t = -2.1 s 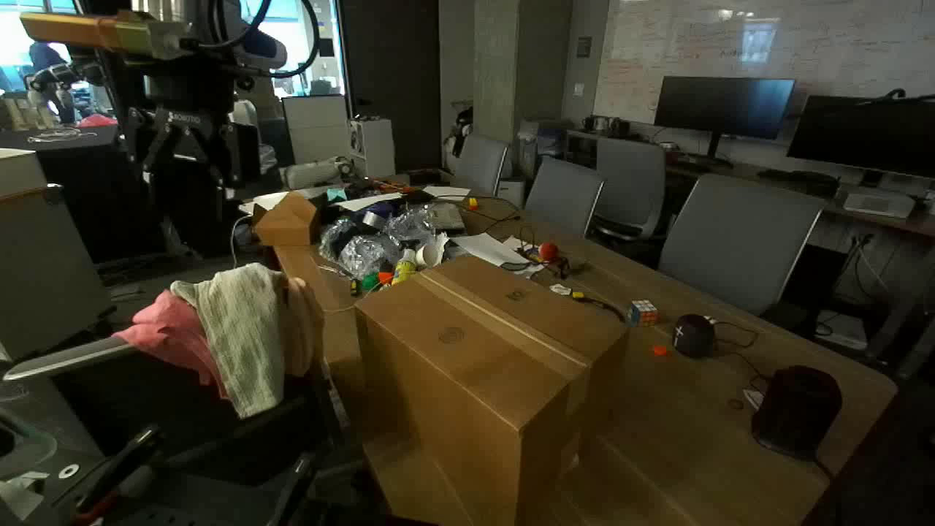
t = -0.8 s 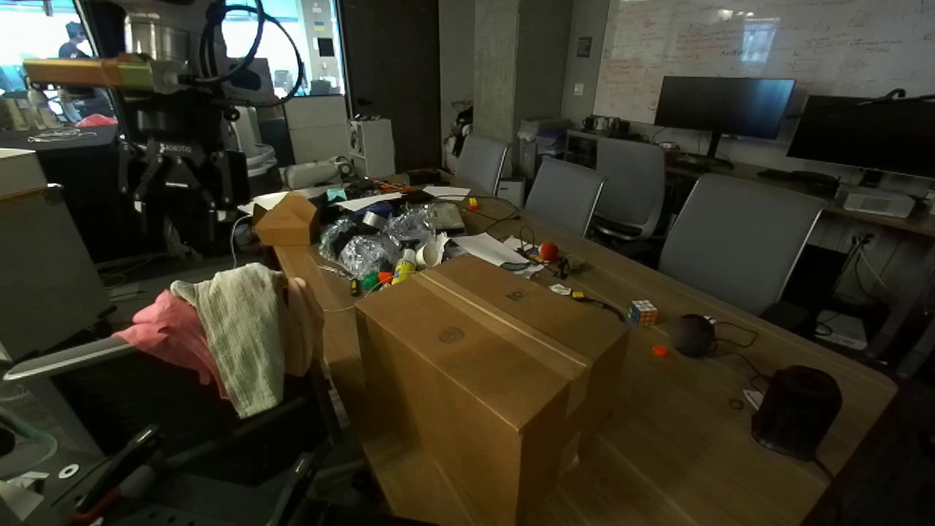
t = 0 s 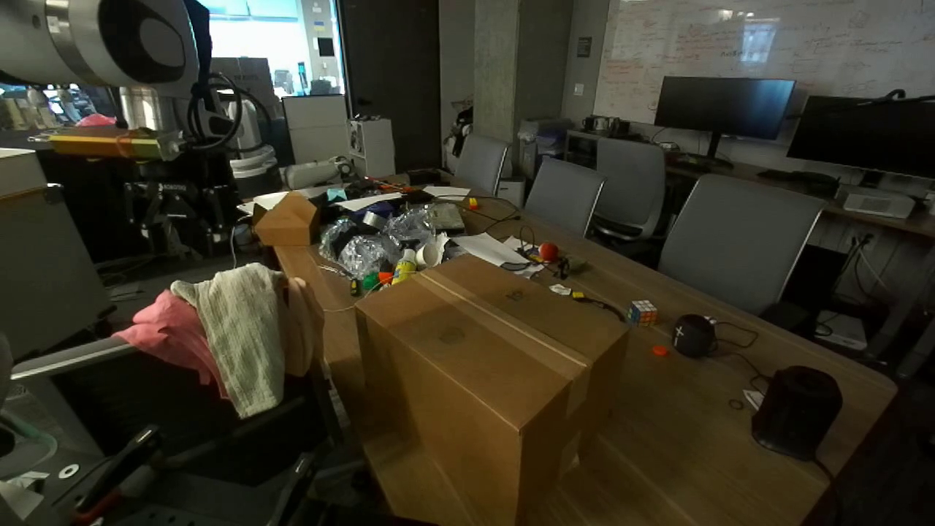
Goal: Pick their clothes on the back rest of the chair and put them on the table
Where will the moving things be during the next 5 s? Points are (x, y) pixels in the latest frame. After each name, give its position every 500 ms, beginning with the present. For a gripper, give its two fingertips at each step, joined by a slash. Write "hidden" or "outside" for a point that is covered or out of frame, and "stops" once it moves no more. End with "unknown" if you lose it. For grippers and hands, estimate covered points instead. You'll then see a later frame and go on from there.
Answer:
white towel: (238, 332) (238, 332) (238, 332) (238, 332) (240, 333) (242, 333) (236, 325) (230, 309) (226, 279) (217, 245) (203, 206)
pink cloth: (184, 332) (184, 332) (184, 332) (184, 332) (184, 332) (185, 332) (183, 321) (183, 302) (186, 270) (189, 236) (191, 201)
gripper: (219, 254)/(166, 252) (225, 263)/(175, 262) (227, 276)/(179, 280) (234, 280)/(188, 285) (240, 284)/(203, 288) (232, 286)/(221, 287) (226, 282)/(222, 282) (219, 250)/(214, 251) (221, 217)/(216, 218) (220, 180)/(216, 181) (201, 140)/(197, 141)

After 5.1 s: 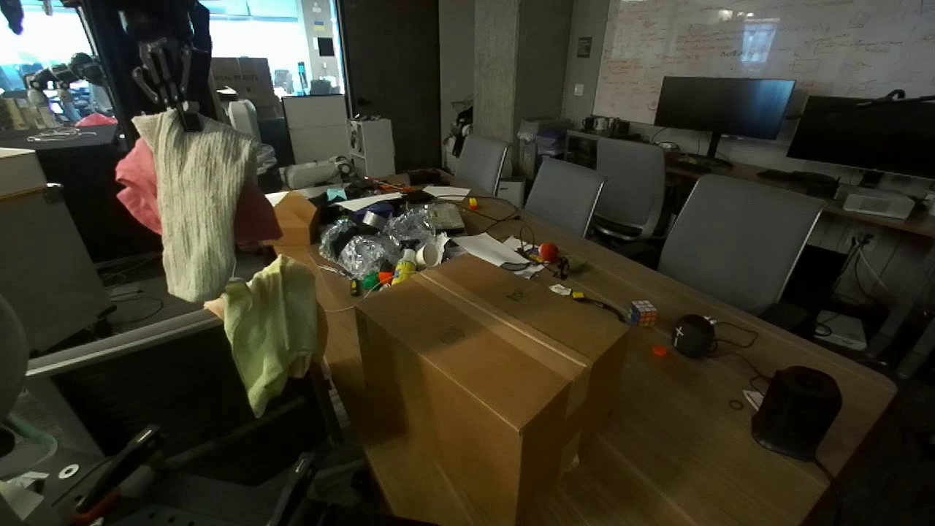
white towel: (199, 196) (249, 160) (320, 129) (373, 147) (426, 166) (459, 234) (453, 333) stops
pink cloth: (191, 191) (248, 161) (330, 136) (387, 161) (444, 185) (472, 240) (454, 308) stops
gripper: (197, 130)/(194, 131) (240, 85)/(236, 86) (327, 65)/(324, 65) (417, 79)/(415, 78) (463, 107)/(463, 106) (460, 155)/(459, 153) (428, 190)/(423, 187) (359, 203)/(341, 202) (262, 225)/(230, 225) (227, 248)/(186, 245) (239, 280)/(199, 277)

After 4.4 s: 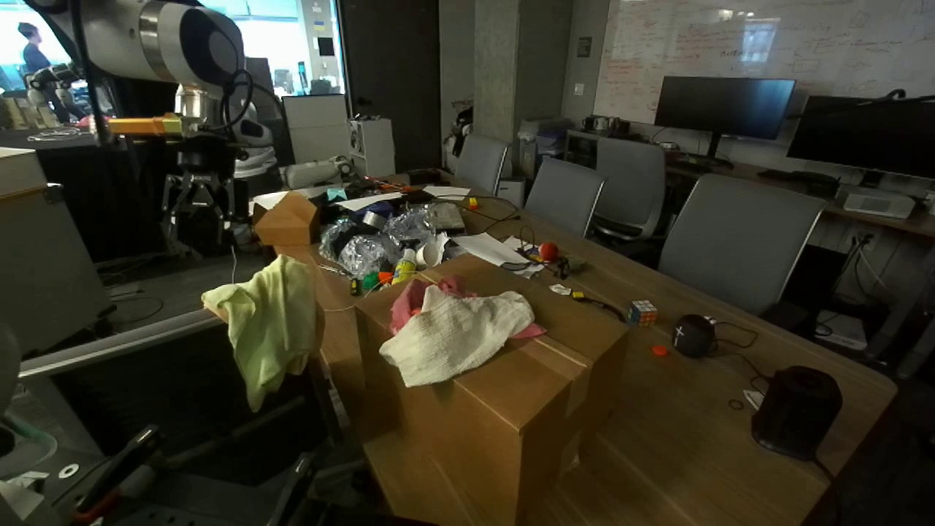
light green cloth: (267, 323) (267, 323) (267, 323) (267, 324) (267, 324) (263, 317) (259, 288) (261, 237) (249, 187) (220, 150) (234, 126)
peach cloth: (280, 321) (280, 321) (280, 321) (280, 321) (279, 321) (270, 313) (259, 297) (258, 280) (253, 259) (234, 236) (240, 226)
gripper: (228, 243)/(187, 240) (236, 274)/(196, 271) (245, 292)/(206, 289) (247, 299)/(212, 296) (236, 302)/(223, 301) (237, 281)/(235, 281) (245, 216)/(244, 216) (246, 157)/(244, 157) (222, 103)/(220, 103) (188, 55)/(186, 55) (199, 29)/(197, 30)

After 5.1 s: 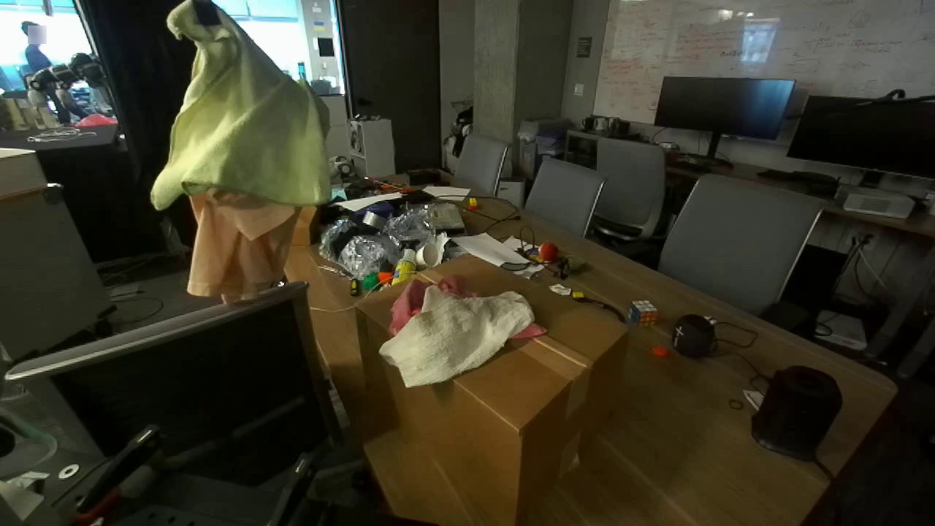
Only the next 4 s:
light green cloth: (241, 120) (308, 121) (375, 123) (425, 166) (464, 201) (483, 263) (488, 303) stops
peach cloth: (244, 224) (310, 228) (375, 232) (415, 260) (438, 280) (435, 296) (431, 305) stops
gripper: (214, 23)/(213, 23) (298, 0)/(297, 1) (361, 9)/(361, 9) (417, 68)/(417, 67) (461, 123)/(460, 122) (462, 152)/(461, 149) (410, 191)/(398, 178) (319, 246)/(290, 231) (283, 275)/(235, 274)

